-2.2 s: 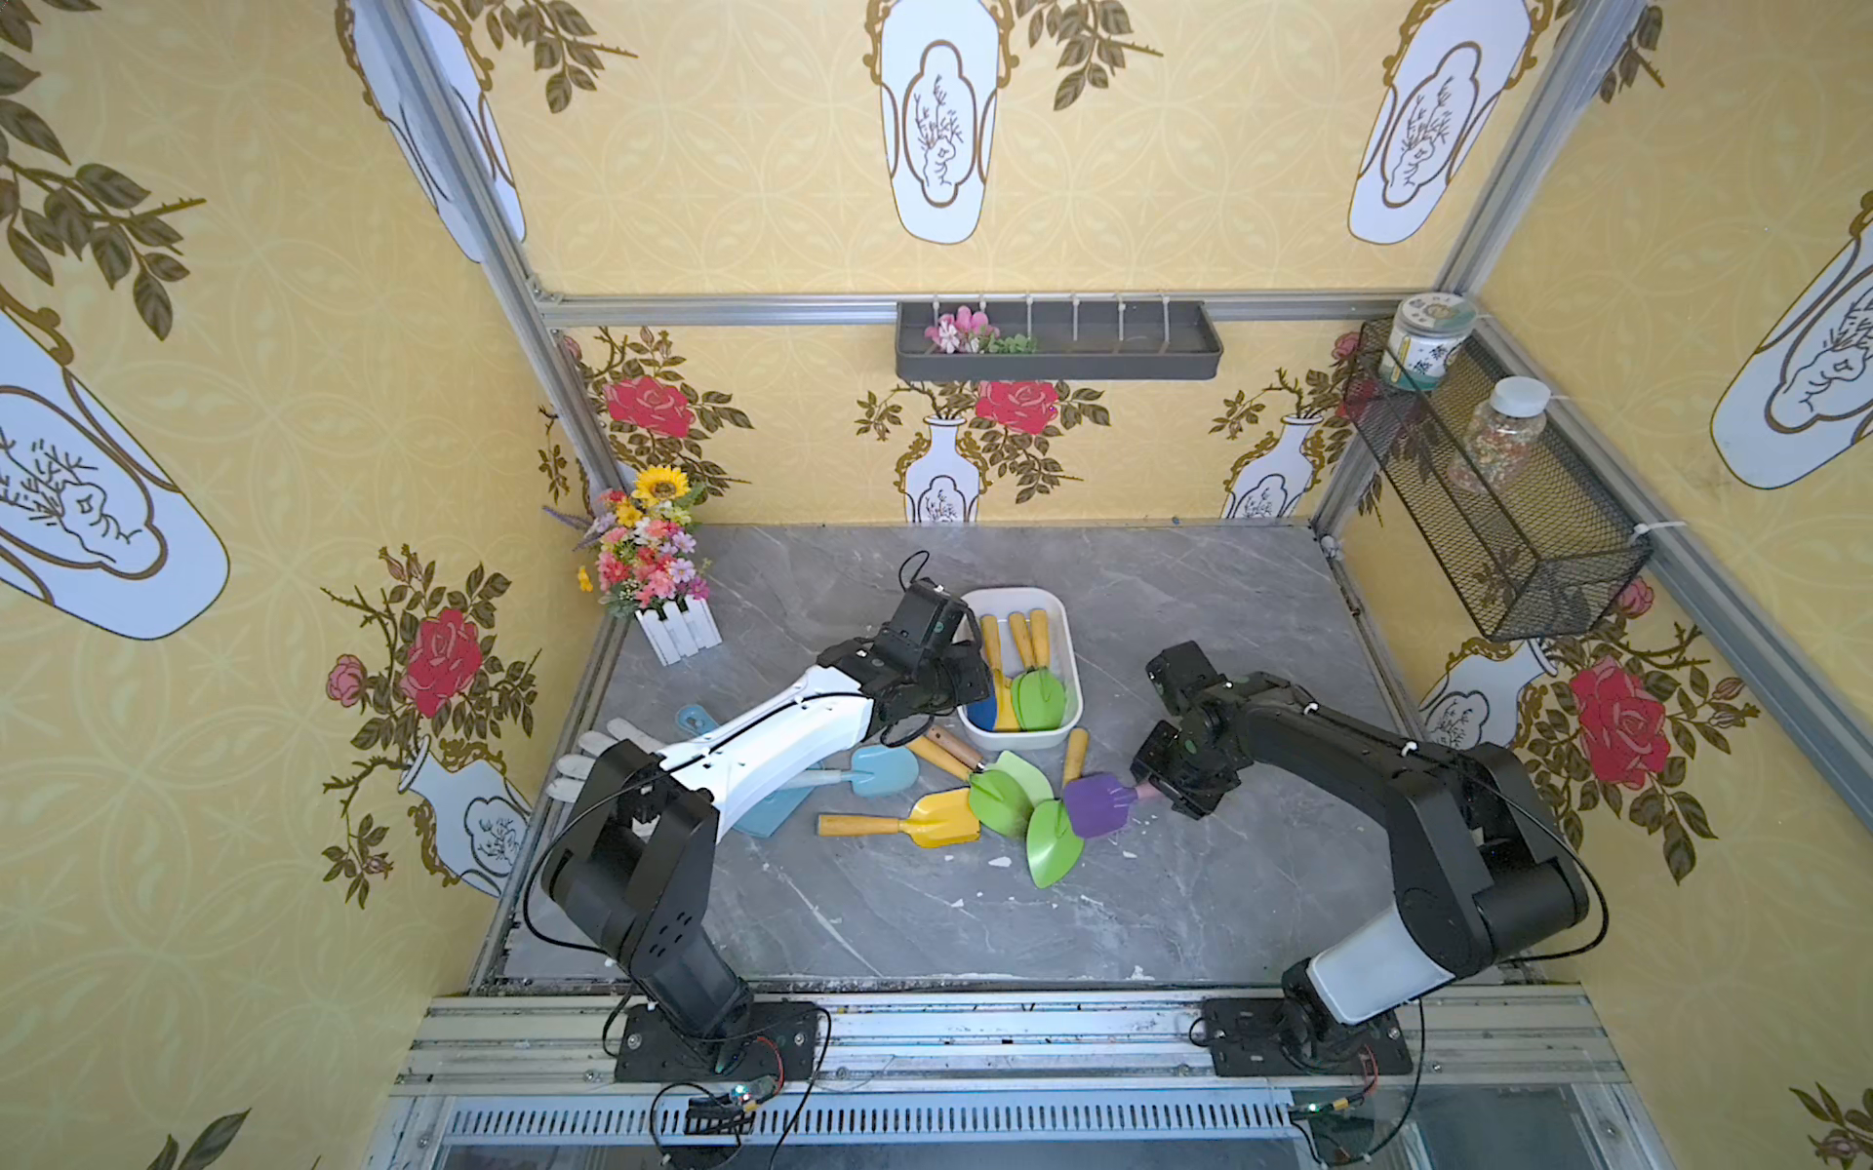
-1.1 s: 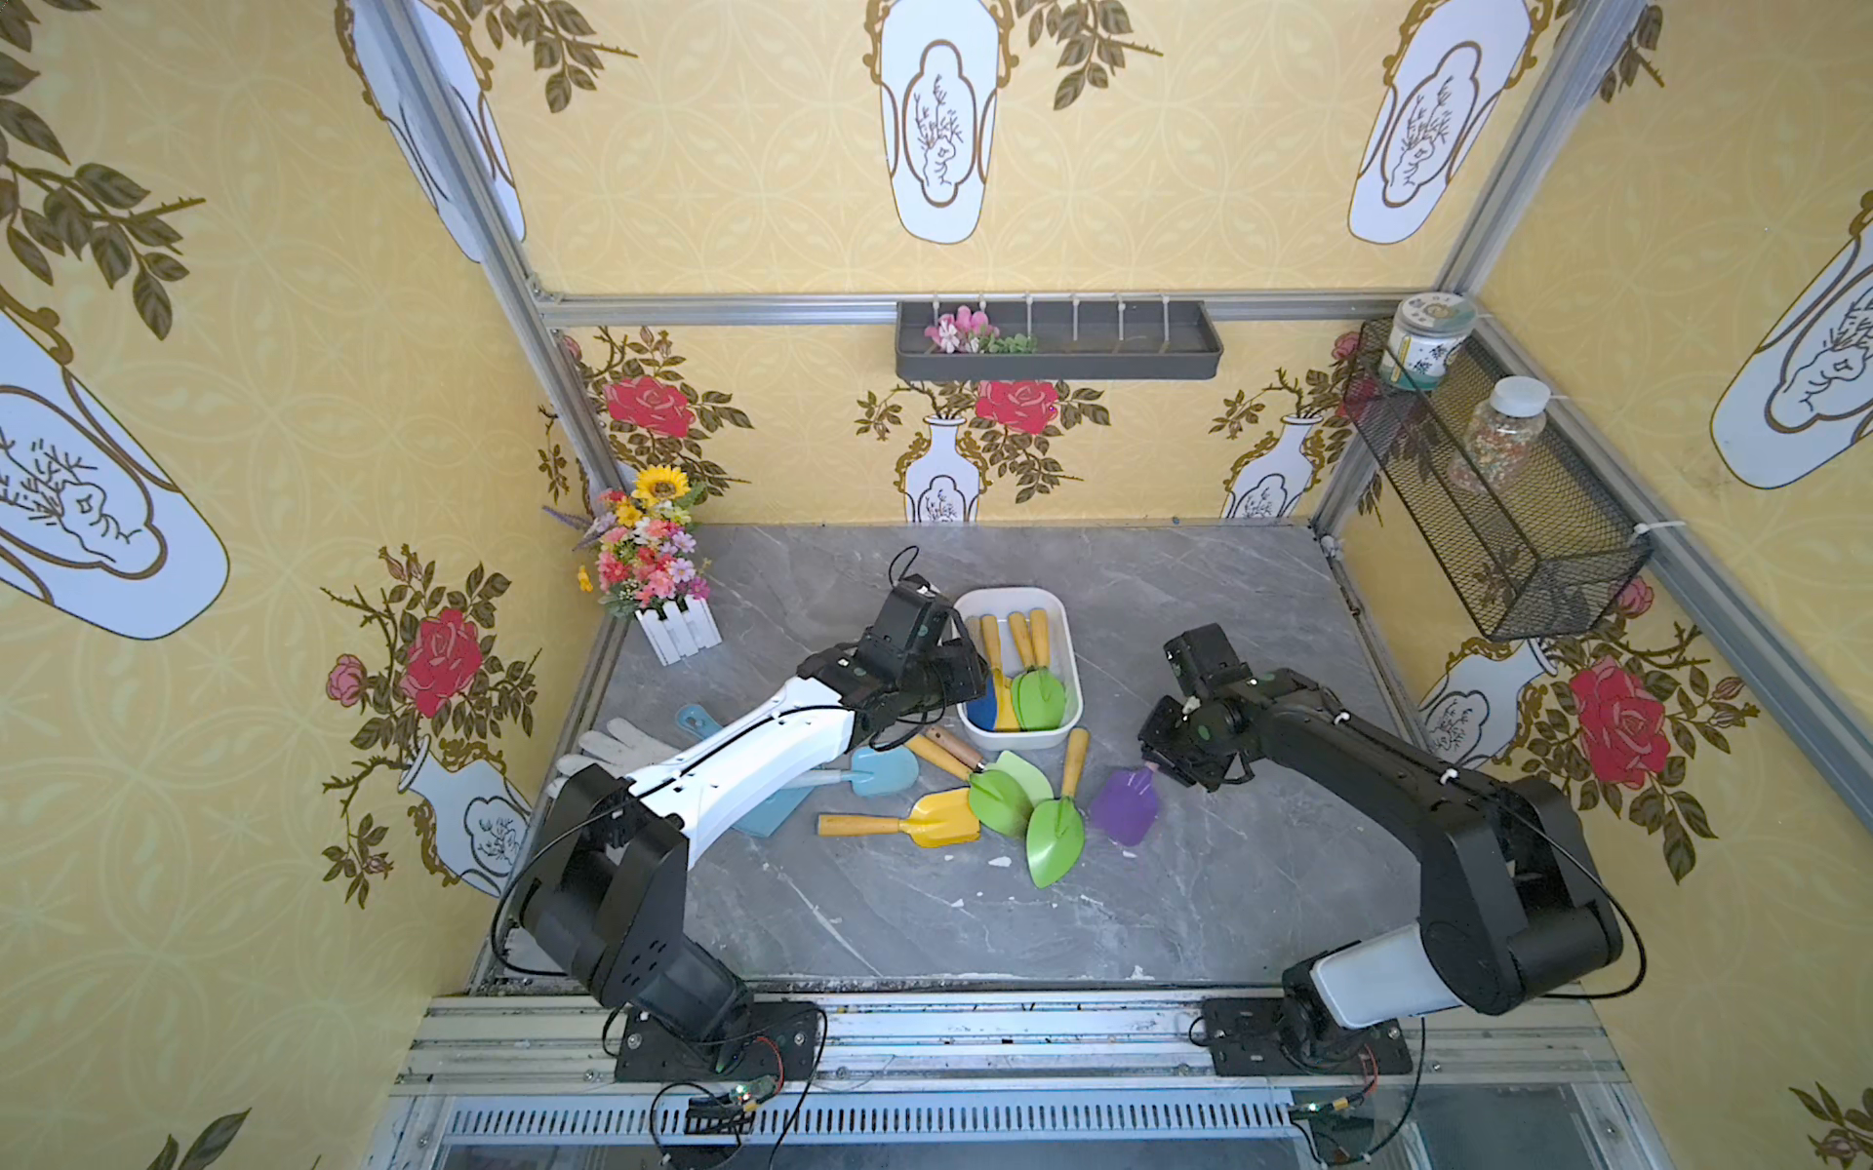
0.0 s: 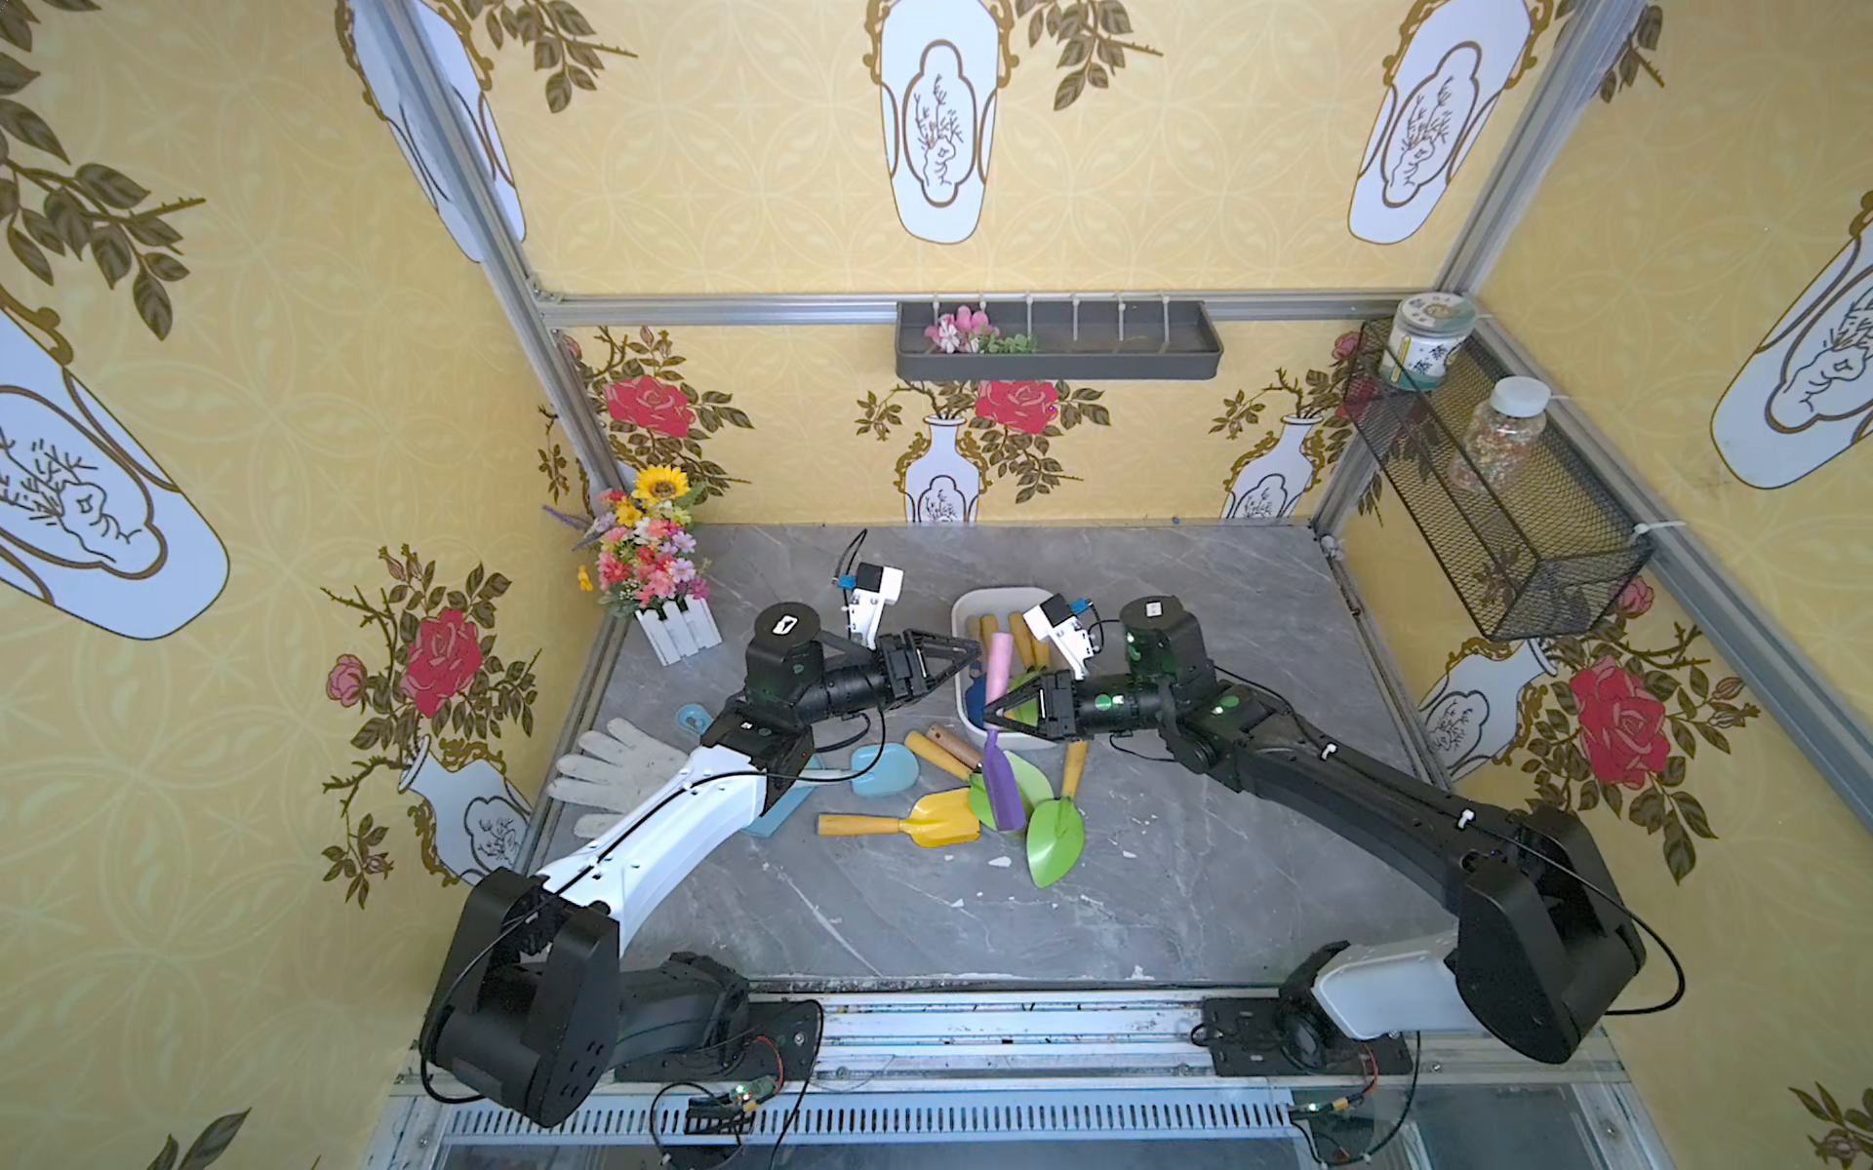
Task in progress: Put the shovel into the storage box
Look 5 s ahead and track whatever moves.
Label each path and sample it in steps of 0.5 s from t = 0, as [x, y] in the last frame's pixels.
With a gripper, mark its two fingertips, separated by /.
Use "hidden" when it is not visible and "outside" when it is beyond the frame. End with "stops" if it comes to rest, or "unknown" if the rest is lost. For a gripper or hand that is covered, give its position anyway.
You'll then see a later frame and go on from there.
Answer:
purple shovel with pink handle: [1001, 740] [989, 740] [989, 737] [992, 673] [1021, 641] [1030, 649] [1036, 661] [1033, 670] stops
robot's left gripper: [962, 653]/[976, 648] [980, 665]/[991, 663] [988, 663]/[991, 663] [977, 614]/[987, 610] [993, 577]/[1007, 573] [1007, 589]/[1022, 587] [1016, 597]/[1031, 596] [1014, 608]/[1034, 608] [1012, 604]/[1042, 603] [1003, 607]/[1036, 605] [977, 633]/[1013, 631]
robot's right gripper: [985, 715]/[989, 715] [973, 715]/[977, 716] [975, 708]/[979, 709] [1060, 682]/[1074, 691] [1104, 708]/[1125, 720] [1113, 720]/[1136, 733] [1118, 724]/[1141, 737] [1121, 723]/[1143, 736] [1120, 719]/[1143, 733] [1094, 721]/[1122, 731] [1078, 737]/[1110, 744]

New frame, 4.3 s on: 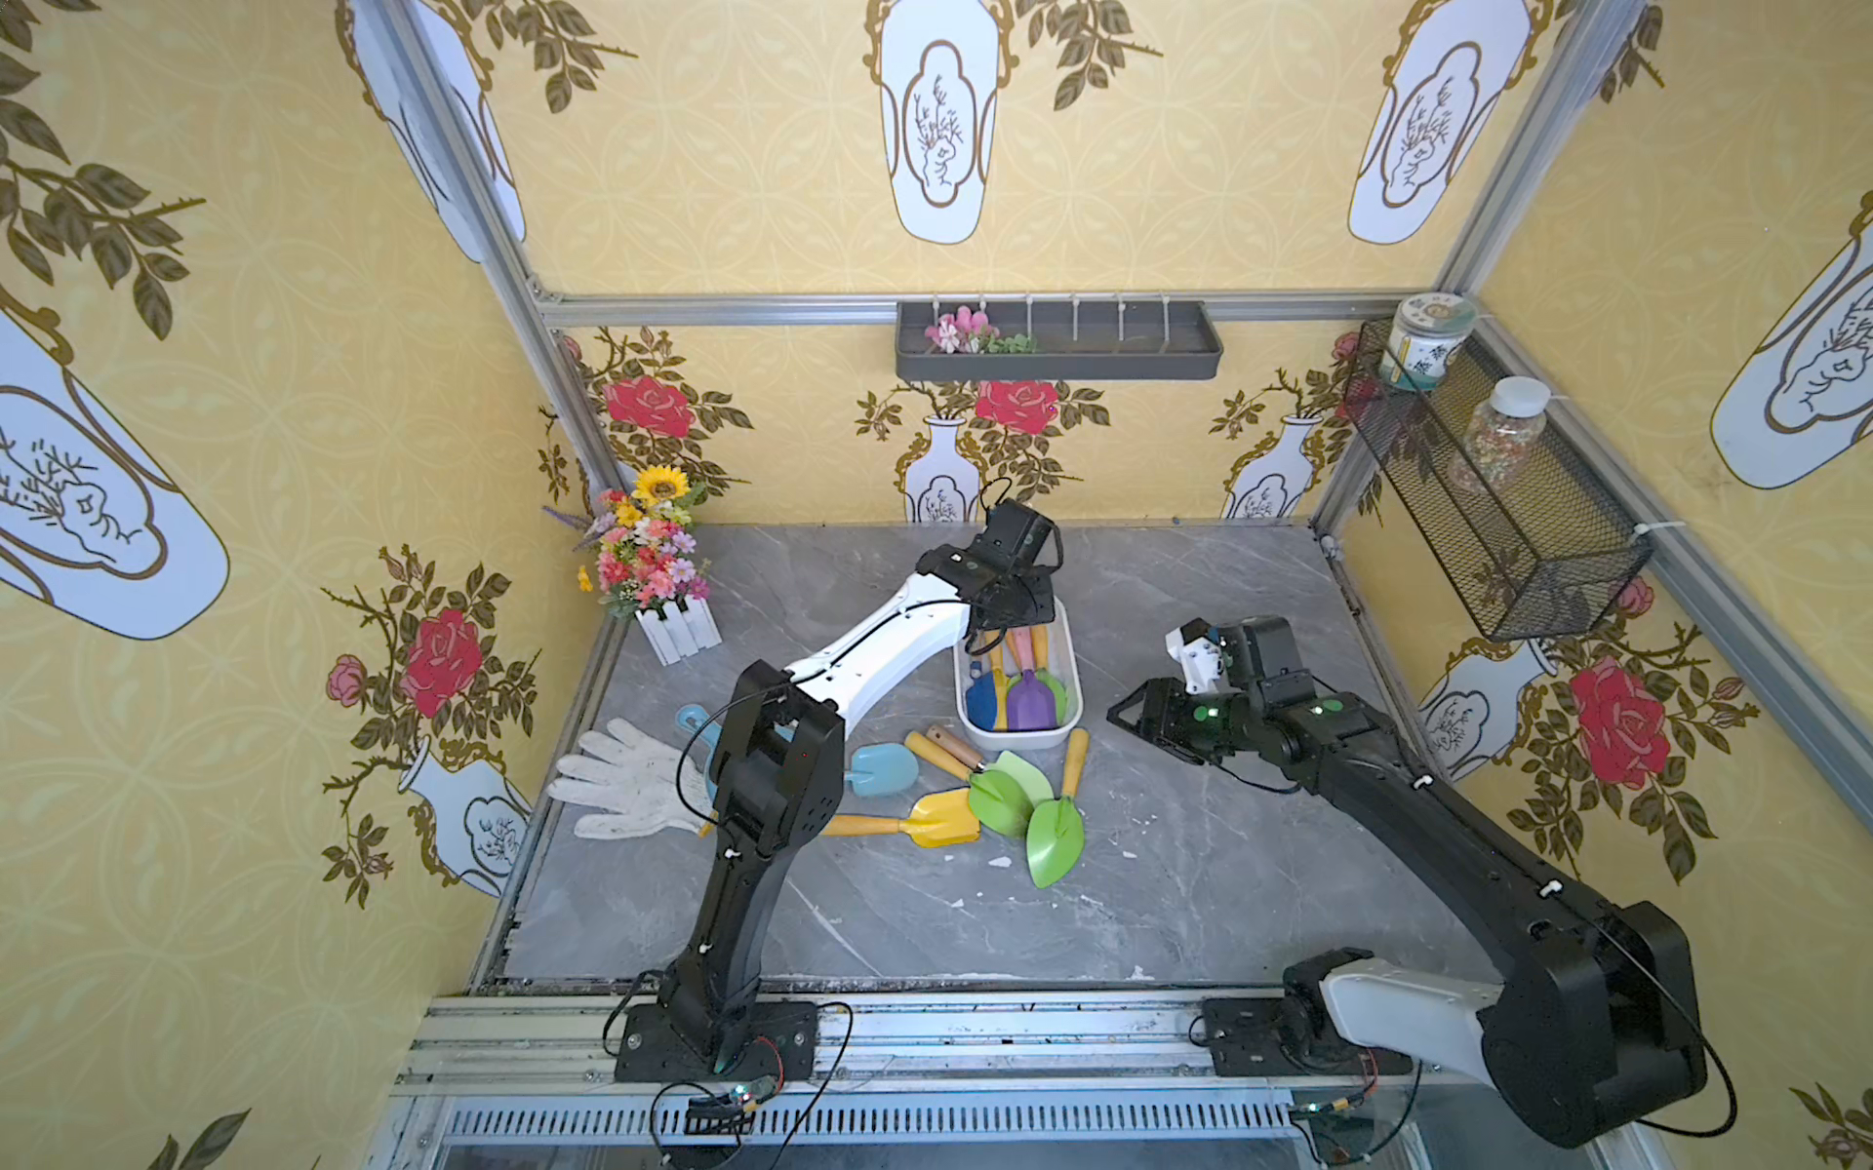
pointed green shovel with yellow handle: [1059, 819] [1059, 819] [1059, 819] [1059, 819] [1062, 818] [1075, 815] [1088, 811] [1103, 789] [1099, 752] [1076, 696] [1054, 661]
robot's left gripper: [1010, 602]/[1041, 600] [991, 618]/[1026, 617] [955, 666]/[992, 663] [931, 712]/[967, 707] [931, 717]/[966, 711] [932, 717]/[968, 711] [936, 717]/[971, 711] [933, 713]/[969, 706] [919, 719]/[955, 710] stops
robot's right gripper: [1108, 715]/[1134, 727] [1084, 730]/[1115, 738] [1067, 760]/[1100, 766] [1060, 777]/[1090, 784] [1061, 782]/[1084, 788] [1065, 784]/[1078, 788] [1077, 775]/[1091, 780] [1104, 755]/[1118, 759] [1093, 714]/[1108, 717] [1069, 657]/[1083, 659] [1045, 627]/[1058, 627]

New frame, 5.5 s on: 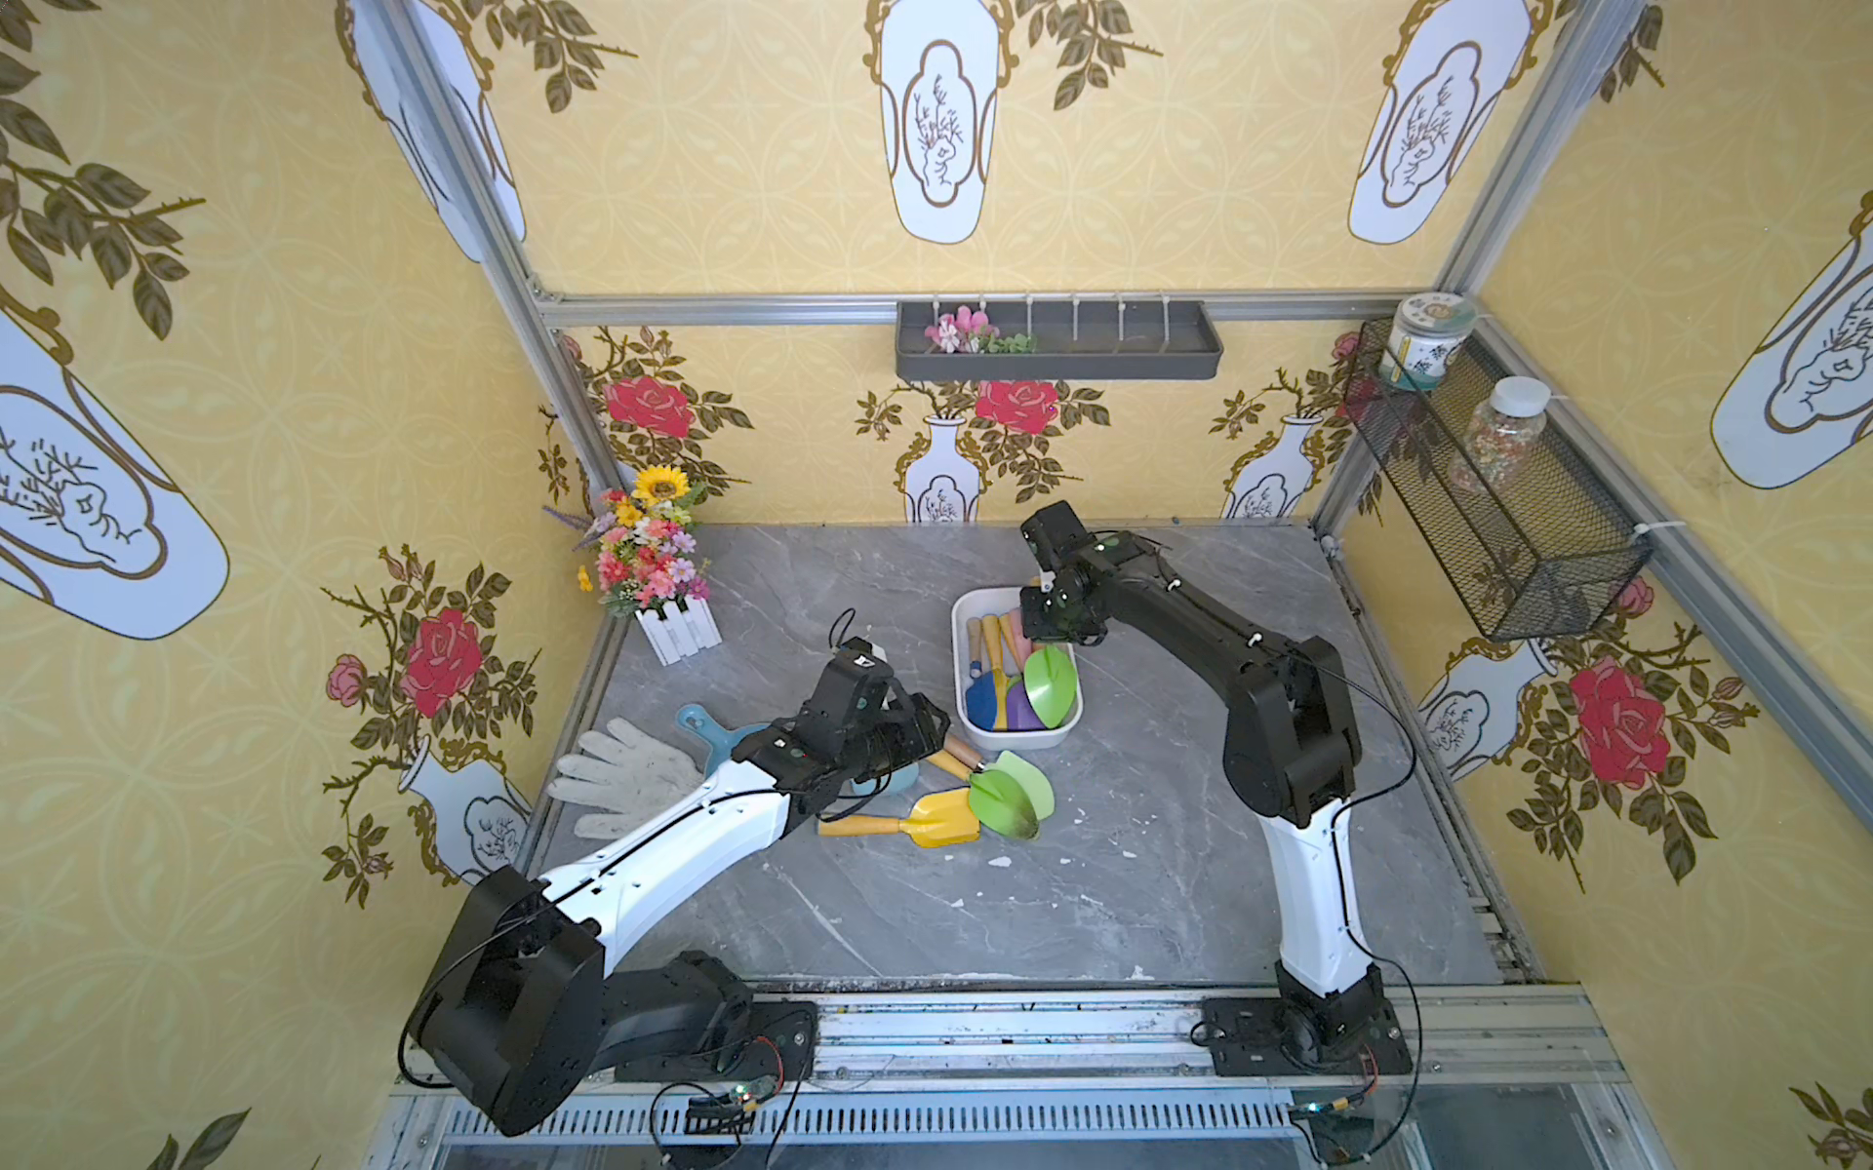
green scoop shovel with yellow handle: [983, 790] [983, 790] [983, 790] [983, 790] [983, 790] [983, 790] [983, 790] [979, 790] [971, 794] [969, 790] [999, 743]
robot's left gripper: [910, 731]/[945, 719] [911, 731]/[946, 720] [911, 730]/[946, 719] [909, 733]/[944, 721] [897, 743]/[933, 730] [871, 763]/[907, 746] stops
robot's right gripper: [1038, 631]/[1051, 631] [1039, 641]/[1052, 640] [1036, 637]/[1059, 635] [1034, 655]/[1061, 652] [1013, 691]/[1041, 685] [965, 753]/[992, 741] [949, 773]/[973, 762] [945, 778]/[966, 767] [944, 775]/[956, 769] [944, 766]/[956, 759] [958, 733]/[970, 727]

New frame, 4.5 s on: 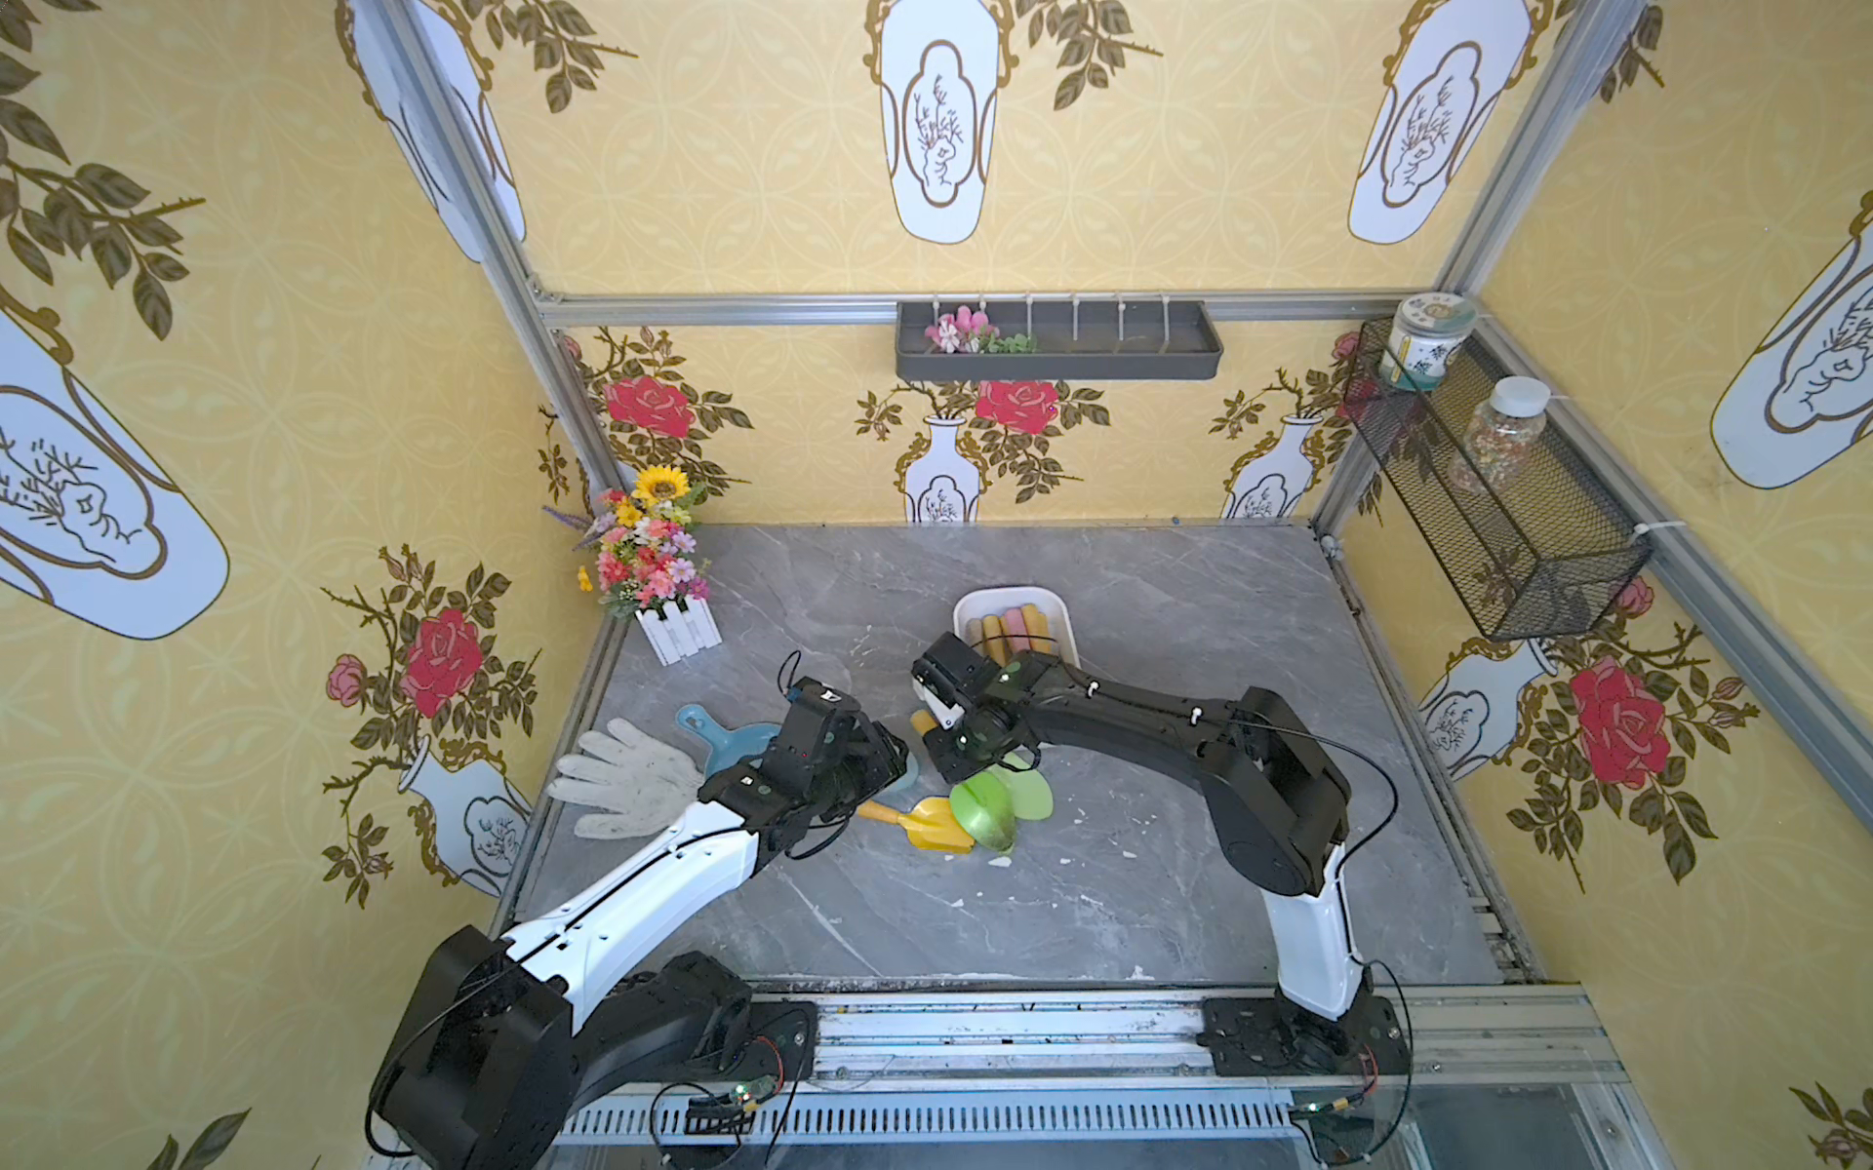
green scoop shovel with yellow handle: [969, 790] [999, 743] [1030, 696] [1041, 674] [1051, 661] [1048, 661] stops
robot's left gripper: [868, 766]/[903, 747] [870, 756]/[905, 738] [883, 750]/[917, 732] [887, 750]/[920, 733] [888, 752]/[922, 734] [890, 753]/[923, 736] [890, 753]/[923, 736] [887, 755]/[920, 738] [879, 763]/[912, 745] [854, 789]/[887, 767] [812, 797]/[843, 767]
robot's right gripper: [944, 766]/[956, 759] [958, 733]/[970, 727] [1012, 665]/[1024, 663] [1035, 624]/[1047, 623] [1038, 628]/[1050, 627] [1038, 628]/[1050, 627] [1037, 635]/[1061, 634] [1021, 643]/[1047, 640] [996, 696]/[1022, 688] [946, 766]/[973, 751] [898, 810]/[923, 794]

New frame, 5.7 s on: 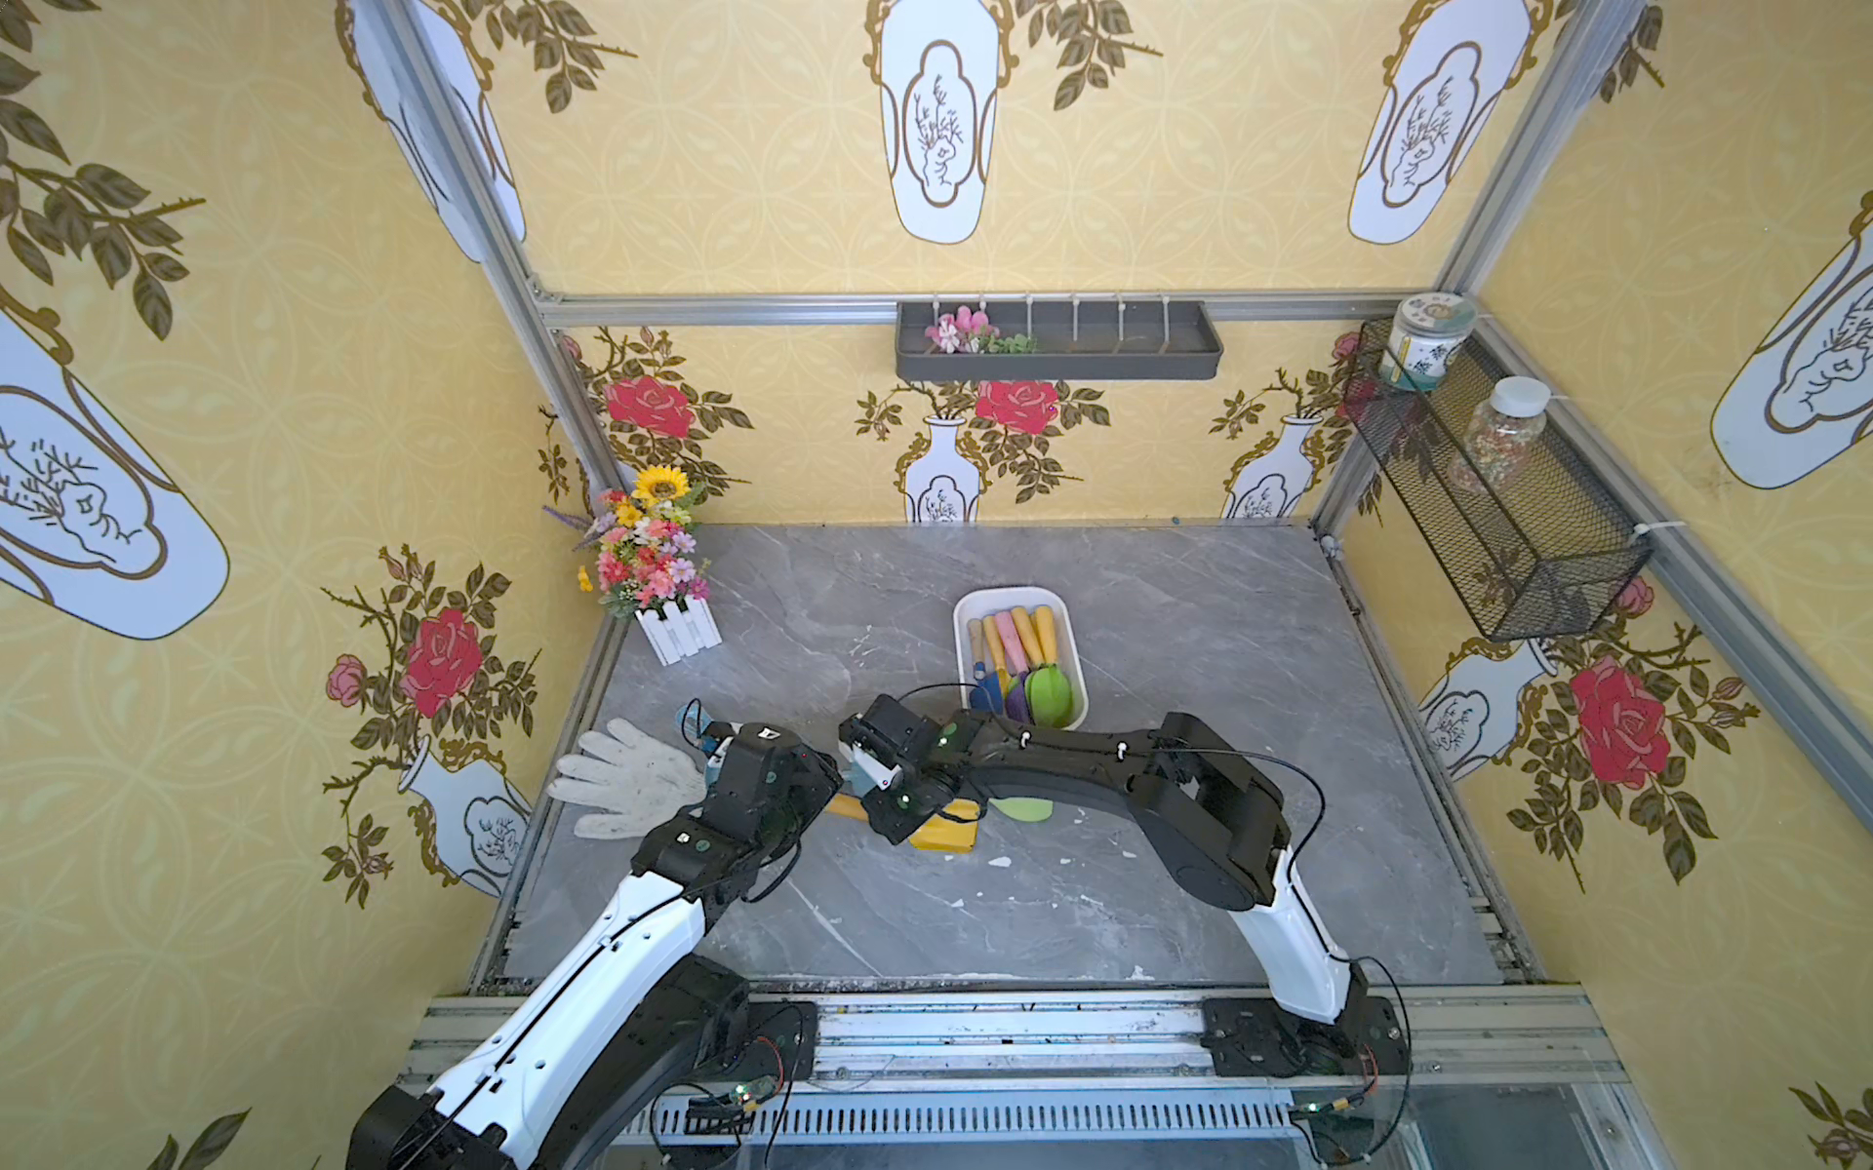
yellow shovel: [910, 819] [905, 821] [920, 824] [976, 786] [999, 737] [978, 734] [968, 736] [965, 732] [964, 719] [978, 678] [985, 653]
robot's left gripper: [798, 791]/[830, 760] [797, 788]/[828, 757] [797, 778]/[828, 748] [833, 747]/[864, 724] [887, 706]/[912, 694] [914, 696]/[939, 686] [924, 685]/[944, 678] [945, 689]/[954, 686] [943, 670]/[952, 667] [952, 633]/[964, 628] [961, 601]/[975, 598]
robot's right gripper: [876, 826]/[896, 809] [872, 822]/[885, 809] [891, 829]/[901, 820] [953, 768]/[963, 765] [978, 713]/[984, 715] [959, 719]/[962, 720] [949, 718]/[950, 720] [948, 719]/[948, 720] [980, 704]/[984, 709] [1057, 710]/[1077, 717] [1078, 735]/[1102, 740]

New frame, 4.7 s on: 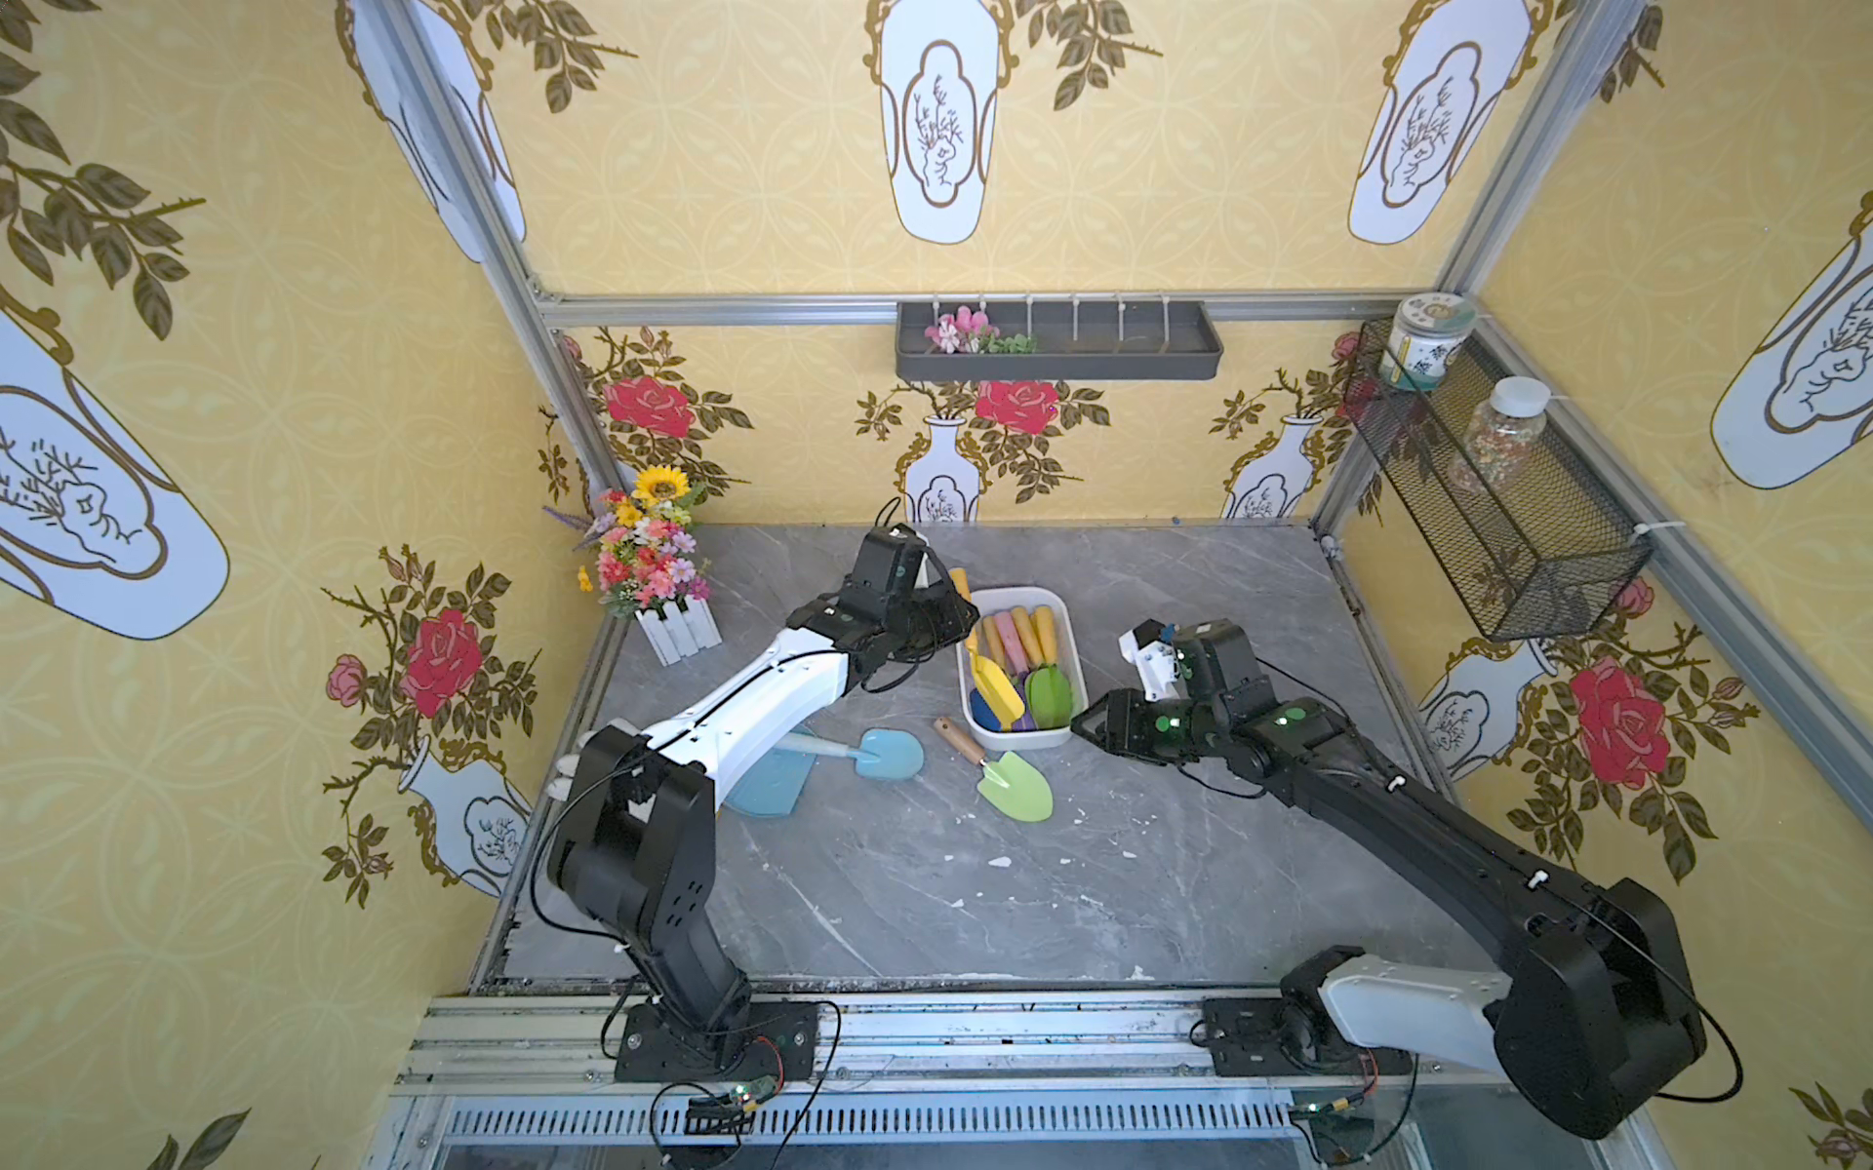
robot's left gripper: [960, 616]/[972, 612] [963, 597]/[977, 595] [966, 621]/[979, 621] [966, 625]/[992, 625] [962, 614]/[989, 612] [937, 634]/[966, 631] [893, 682]/[926, 675] [877, 708]/[910, 699] stops
robot's right gripper: [1072, 725]/[1094, 731] [1080, 734]/[1104, 739] [1081, 738]/[1105, 744] [1083, 736]/[1107, 742] [1069, 738]/[1094, 742] [1016, 756]/[1045, 753] [974, 781]/[1005, 770] [955, 773]/[985, 760] stops

